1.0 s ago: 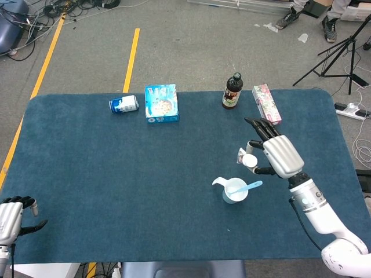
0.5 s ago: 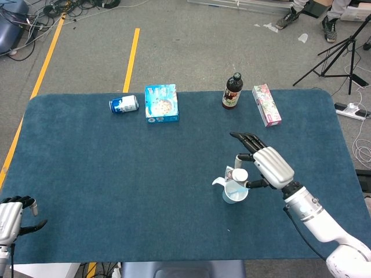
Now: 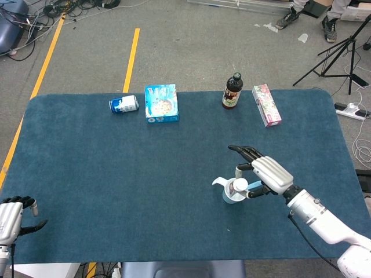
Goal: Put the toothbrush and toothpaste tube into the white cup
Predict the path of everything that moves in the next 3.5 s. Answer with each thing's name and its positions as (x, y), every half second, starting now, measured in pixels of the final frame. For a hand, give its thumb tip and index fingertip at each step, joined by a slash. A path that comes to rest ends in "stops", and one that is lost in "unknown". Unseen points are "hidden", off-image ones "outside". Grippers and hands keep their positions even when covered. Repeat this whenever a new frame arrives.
right robot hand: (241, 192)/(238, 178) (243, 190)/(241, 177) (241, 191)/(239, 177) (241, 191)/(239, 178) (241, 191)/(237, 177) (241, 190)/(233, 174) (243, 189)/(233, 164) (248, 190)/(237, 154)

